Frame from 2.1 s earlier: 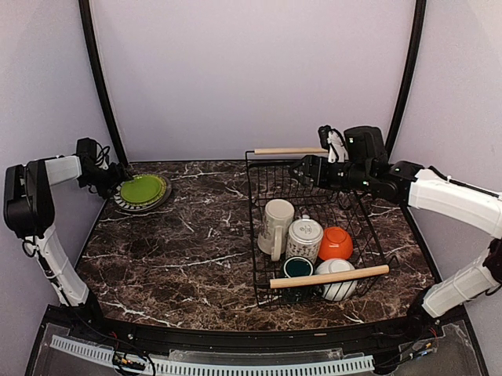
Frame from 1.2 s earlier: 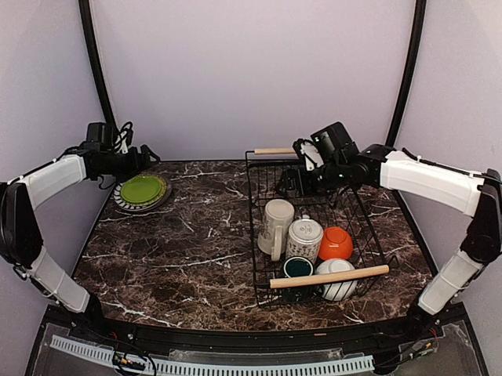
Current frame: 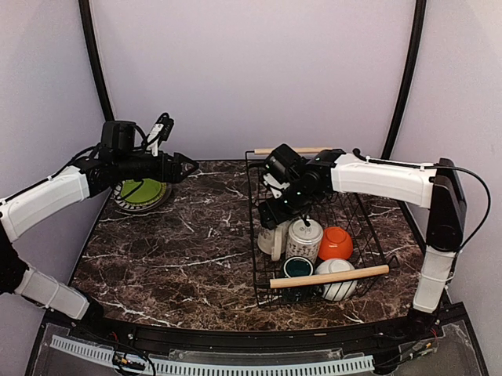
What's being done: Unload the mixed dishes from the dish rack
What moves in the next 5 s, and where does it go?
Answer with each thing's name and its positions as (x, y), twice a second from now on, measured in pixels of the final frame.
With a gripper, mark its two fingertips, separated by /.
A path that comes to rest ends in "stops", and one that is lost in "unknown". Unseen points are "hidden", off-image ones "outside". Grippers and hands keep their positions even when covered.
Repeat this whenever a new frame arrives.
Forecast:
tall cream mug: (275, 229) (280, 215) (285, 201) (282, 184) (264, 171) (253, 170) (250, 163) (236, 161) (225, 162) (218, 159) (199, 164)
robot's left gripper: (178, 162)/(198, 166) (177, 159)/(197, 164) (179, 165)/(200, 169) (199, 166)/(212, 169) (221, 169)/(222, 168) (225, 167)/(223, 166) (224, 167)/(223, 165) (230, 170)/(224, 165) (221, 162)/(220, 160) (214, 163)/(213, 161) (203, 158)/(203, 156)
robot's right gripper: (264, 224)/(287, 213) (263, 222)/(287, 212) (266, 210)/(291, 203) (289, 162)/(309, 168) (271, 146)/(282, 154) (257, 153)/(267, 160) (258, 139)/(268, 147) (242, 141)/(250, 148) (234, 147)/(240, 153) (234, 151)/(241, 160) (251, 145)/(262, 155)

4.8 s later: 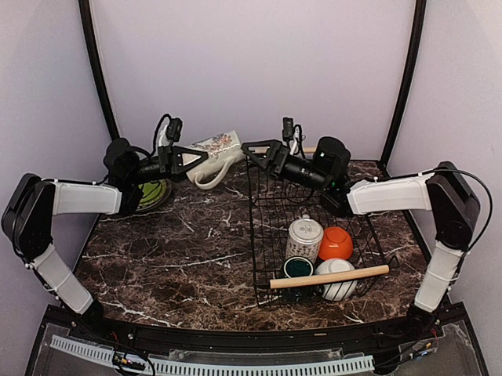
tall cream mug: (213, 158) (183, 170) (167, 183) (170, 197) (171, 203) (175, 205) (180, 201) stops
robot's left gripper: (208, 157)/(207, 155) (180, 158)/(183, 157) (173, 186)/(178, 186) (181, 198)/(186, 199) (179, 205)/(183, 207) (178, 201)/(185, 204) (175, 191)/(191, 197) (173, 175)/(193, 182) (170, 158)/(193, 165) (173, 157)/(196, 164) (175, 159)/(198, 166)
robot's right gripper: (243, 147)/(250, 157) (263, 142)/(279, 149) (266, 157)/(287, 162) (266, 159)/(288, 164) (267, 163)/(289, 168) (267, 165)/(289, 169) (268, 166)/(291, 170) (273, 167)/(299, 167) (280, 181)/(310, 178) (291, 218)/(322, 212) (287, 238)/(317, 229)

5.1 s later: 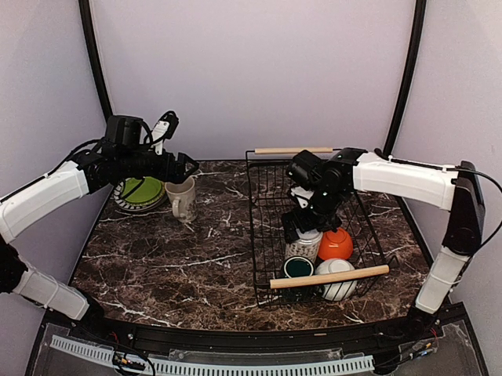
patterned mug with orange interior: (304, 240) (302, 237) (301, 233) (296, 223) (281, 201) (267, 179) (253, 163) (239, 161) (230, 162) (229, 165) (221, 174)
robot's left gripper: (175, 159)/(198, 166) (175, 160)/(199, 167) (175, 160)/(199, 167) (176, 161)/(199, 167) (186, 165)/(207, 171) (219, 175)/(225, 174) (226, 167)/(221, 163) (225, 164)/(221, 161) (224, 162)/(223, 162) (224, 165)/(223, 164) (222, 175)/(222, 174)
robot's right gripper: (287, 241)/(317, 232) (287, 246)/(315, 238) (286, 242)/(315, 234) (283, 216)/(311, 211) (294, 189)/(317, 196) (281, 159)/(293, 170) (250, 154)/(259, 166) (235, 154)/(241, 166) (230, 152)/(233, 164) (233, 153)/(236, 165) (258, 137)/(263, 150)

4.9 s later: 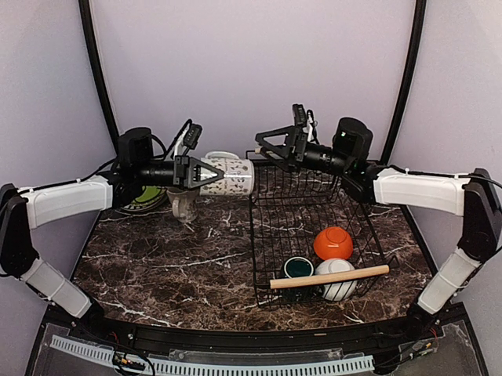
patterned mug with orange interior: (227, 175) (175, 164) (146, 194) (129, 224) (140, 223) (148, 220) (151, 216) stops
robot's left gripper: (222, 174)/(222, 174) (177, 163)/(179, 163) (132, 198)/(136, 198) (136, 222)/(140, 222) (150, 226)/(153, 226) (159, 218)/(162, 218) (155, 211)/(164, 212) (147, 201)/(165, 203) (140, 176)/(165, 178) (164, 123)/(184, 120) (169, 144)/(191, 146)
robot's right gripper: (256, 139)/(260, 152) (261, 140)/(269, 151) (260, 146)/(270, 155) (262, 144)/(273, 154) (269, 142)/(282, 150) (270, 148)/(284, 156) (266, 150)/(281, 158) (268, 159)/(285, 166) (279, 177)/(305, 179) (281, 220)/(308, 215) (278, 264)/(305, 250)

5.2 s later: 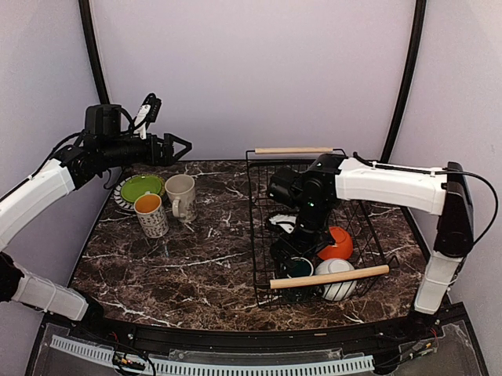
dark green mug: (298, 277) (299, 277) (298, 273) (291, 245) (281, 207) (262, 175) (243, 169) (234, 167) (235, 175) (224, 177) (161, 177)
robot's left gripper: (168, 144)/(191, 146) (170, 147)/(192, 149) (171, 148)/(193, 150) (172, 149)/(194, 152) (197, 159)/(210, 158) (225, 168)/(226, 164) (231, 168)/(228, 164) (230, 164)/(228, 163) (232, 171)/(231, 171) (229, 180)/(229, 180) (173, 170)/(176, 170)
robot's right gripper: (280, 276)/(307, 259) (284, 285)/(309, 267) (285, 281)/(309, 265) (279, 239)/(305, 234) (287, 191)/(307, 200) (261, 166)/(272, 177) (242, 158)/(249, 170) (237, 156)/(240, 167) (241, 163)/(244, 175) (275, 147)/(283, 157) (283, 166)/(300, 172)

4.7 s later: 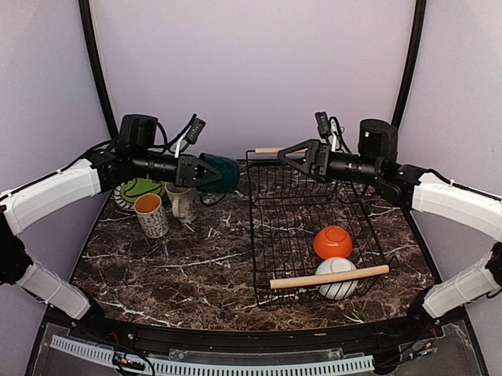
dark green mug: (217, 175) (132, 178) (103, 202) (113, 225) (121, 235) stops
orange bowl: (333, 244) (333, 244) (333, 244) (333, 244) (333, 244) (333, 244) (333, 244) (333, 244) (326, 242) (311, 244) (311, 244)
robot's left gripper: (219, 174)/(220, 175) (140, 173)/(143, 173) (105, 199)/(108, 199) (125, 221)/(128, 221) (129, 230)/(133, 229) (120, 228)/(135, 224) (107, 179)/(132, 168) (174, 140)/(193, 134) (177, 157)/(197, 156) stops
robot's right gripper: (279, 155)/(292, 164) (279, 169)/(297, 173) (279, 173)/(299, 177) (299, 170)/(323, 174) (302, 169)/(326, 173) (302, 181)/(327, 183) (310, 210)/(339, 208) (309, 235)/(340, 227) (303, 243)/(333, 232) (278, 232)/(309, 222) (296, 244)/(322, 224)

